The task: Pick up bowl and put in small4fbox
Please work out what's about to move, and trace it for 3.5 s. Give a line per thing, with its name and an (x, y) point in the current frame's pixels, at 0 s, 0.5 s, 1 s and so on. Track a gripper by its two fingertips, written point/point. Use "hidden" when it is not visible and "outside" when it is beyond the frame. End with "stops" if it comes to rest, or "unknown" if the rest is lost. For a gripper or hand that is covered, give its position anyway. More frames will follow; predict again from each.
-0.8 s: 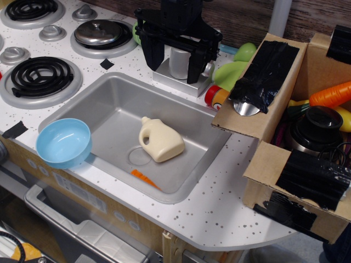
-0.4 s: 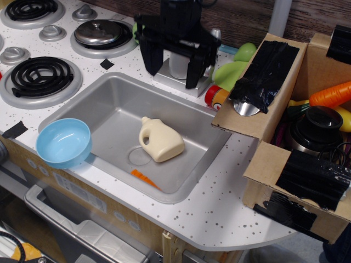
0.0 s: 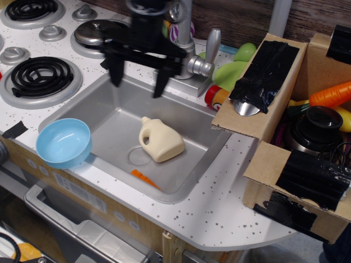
light blue bowl: (64, 143) (64, 143) (64, 143) (64, 143) (73, 151) (142, 106) (238, 93) (315, 83)
black robot gripper: (116, 87)/(155, 98) (83, 112)/(123, 117) (64, 136)/(102, 136) (69, 153)/(98, 150) (93, 150)/(101, 151) (151, 108)/(159, 110) outside outside

